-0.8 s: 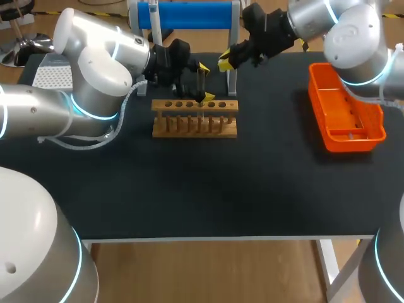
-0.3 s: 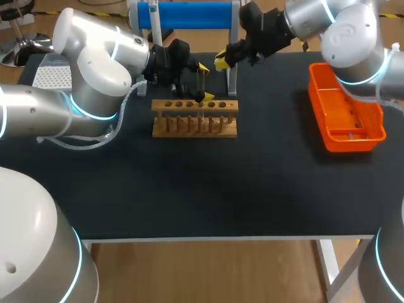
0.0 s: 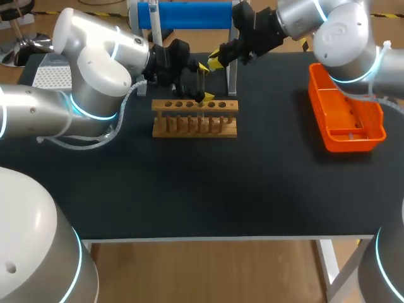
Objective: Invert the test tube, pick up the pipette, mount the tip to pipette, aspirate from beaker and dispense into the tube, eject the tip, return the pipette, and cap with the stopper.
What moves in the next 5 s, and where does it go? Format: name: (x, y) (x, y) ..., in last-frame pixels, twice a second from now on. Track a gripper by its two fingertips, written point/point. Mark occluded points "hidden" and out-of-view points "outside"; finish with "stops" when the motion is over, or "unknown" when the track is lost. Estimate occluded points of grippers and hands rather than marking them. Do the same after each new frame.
small white stopper: (211, 62) (206, 64) (202, 65) (201, 64) (201, 65) (200, 66) (200, 64) (199, 64) (200, 65) (200, 67) (201, 68)
robot's right gripper: (208, 66)/(208, 62) (203, 66)/(204, 63) (201, 68)/(201, 65) (199, 65)/(199, 61) (197, 68)/(198, 64) (198, 71)/(198, 67) (197, 67)/(197, 63) (196, 70)/(197, 66) (195, 66)/(196, 62) (196, 70)/(197, 66) (198, 72)/(198, 68)

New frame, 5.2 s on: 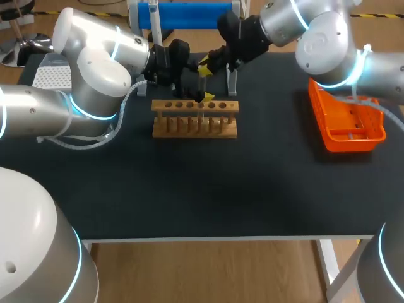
robot's right gripper: (198, 73)/(199, 69) (201, 78)/(203, 65) (209, 78)/(210, 57) (214, 67)/(213, 59) (205, 61)/(205, 61) (199, 60)/(199, 60) (196, 62)/(196, 62) (195, 65)/(195, 65) (196, 63)/(196, 63) (210, 56)/(210, 47) (236, 80)/(240, 60)

